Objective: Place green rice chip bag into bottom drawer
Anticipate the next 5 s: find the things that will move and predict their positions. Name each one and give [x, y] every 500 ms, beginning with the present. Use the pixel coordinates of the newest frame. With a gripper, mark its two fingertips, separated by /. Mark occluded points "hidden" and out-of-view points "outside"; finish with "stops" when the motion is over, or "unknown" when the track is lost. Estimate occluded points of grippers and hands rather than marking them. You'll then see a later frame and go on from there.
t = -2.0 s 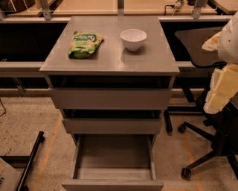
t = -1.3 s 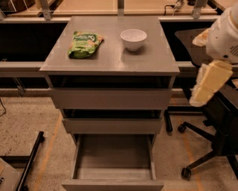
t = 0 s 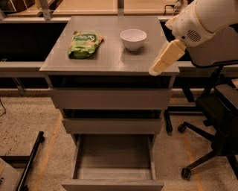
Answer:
robot gripper: [152, 73]/[167, 24] [133, 68]/[148, 27] [121, 66]/[137, 29] [112, 64]/[128, 30] [100, 60]/[118, 31] [89, 57]/[105, 32] [80, 57]/[95, 36] [76, 56]/[91, 38] [76, 53]/[88, 40] [79, 51]/[88, 42] [85, 48]/[90, 42]

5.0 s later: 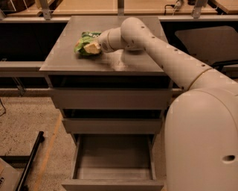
green rice chip bag: [89, 44] [89, 45] [88, 56] [87, 66] [86, 69] [79, 79] [68, 93] [77, 111] [88, 122] [96, 131] [100, 134]
robot gripper: [85, 48]/[90, 42] [86, 48]/[91, 42] [88, 57]/[92, 50] [89, 65]/[93, 57] [87, 68]/[91, 60] [82, 77]/[86, 69] [72, 91]/[77, 82] [81, 108]/[85, 101] [92, 119]/[95, 113] [99, 128]/[102, 122] [103, 131]/[106, 126]

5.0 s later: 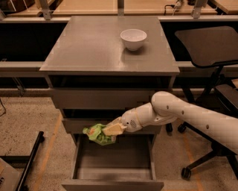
green rice chip bag: [100, 134] [101, 139] [106, 144] [109, 145] [111, 147] [112, 150] [114, 153] [115, 157] [116, 161] [116, 164] [116, 164]
robot gripper: [103, 131]/[106, 126] [104, 136]/[106, 131] [108, 139]/[110, 135] [112, 141]/[114, 137] [114, 143]/[116, 140] [114, 146]/[116, 142] [115, 150]/[117, 147] [116, 154]/[117, 151] [117, 158]/[118, 155] [117, 161]/[119, 158] [117, 162]/[119, 158]

